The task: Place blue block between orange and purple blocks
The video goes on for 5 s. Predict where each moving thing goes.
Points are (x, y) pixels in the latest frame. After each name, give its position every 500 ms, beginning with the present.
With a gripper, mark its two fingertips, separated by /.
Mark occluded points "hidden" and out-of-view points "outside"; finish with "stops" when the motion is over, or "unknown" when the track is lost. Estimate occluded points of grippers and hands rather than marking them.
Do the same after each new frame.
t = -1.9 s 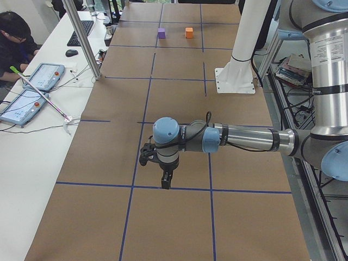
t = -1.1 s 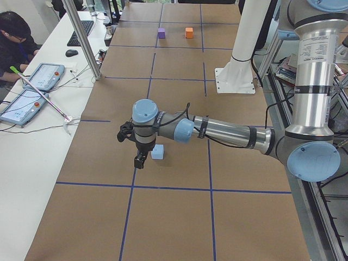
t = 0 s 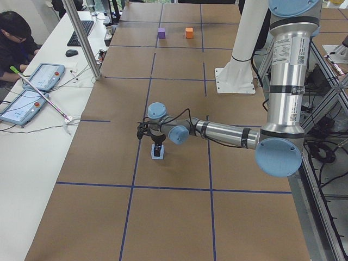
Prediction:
light blue block: (158, 152) (158, 152) (154, 144) (152, 121) (155, 89) (164, 80) (168, 77) stops
robot's left gripper: (158, 156)/(161, 143) (157, 159)/(160, 146) (158, 156)/(160, 147) (148, 127)/(150, 119) (159, 93)/(160, 87) (169, 82)/(169, 76) (170, 83)/(171, 77) (169, 83)/(169, 75) (159, 80)/(160, 72) (148, 104)/(153, 94) (142, 149)/(149, 135)
robot's right gripper: (179, 4)/outside (179, 4)/outside (179, 4)/outside (179, 4)/outside (179, 4)/outside (179, 4)/outside (179, 4)/outside (179, 4)/outside (179, 4)/outside (174, 7)/(173, 3) (168, 15)/(166, 11)

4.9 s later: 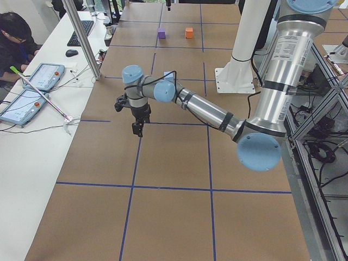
light blue block: (169, 78) (169, 78) (169, 78) (169, 78) (169, 78) (169, 78) (167, 74) (164, 67) (164, 59) (167, 48) (170, 36)
robot's left gripper: (141, 135)/(148, 122) (155, 181)/(161, 162) (165, 189)/(170, 169) stops
robot's right gripper: (169, 12)/(168, 8) (165, 26)/(164, 21) (168, 47)/(166, 40) (167, 65)/(166, 57) (165, 76)/(164, 68) (168, 80)/(167, 72) (168, 82)/(167, 75) (165, 78)/(164, 73) (162, 61)/(162, 56) (164, 41)/(163, 36) (170, 33)/(169, 29)

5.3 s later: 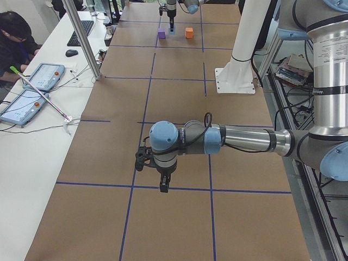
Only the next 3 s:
robot's right gripper: (172, 33)/(172, 29) (174, 35)/(175, 31) (175, 37)/(176, 32) (174, 30)/(173, 24) (174, 8)/(172, 3) (179, 2)/outside (179, 2)/outside

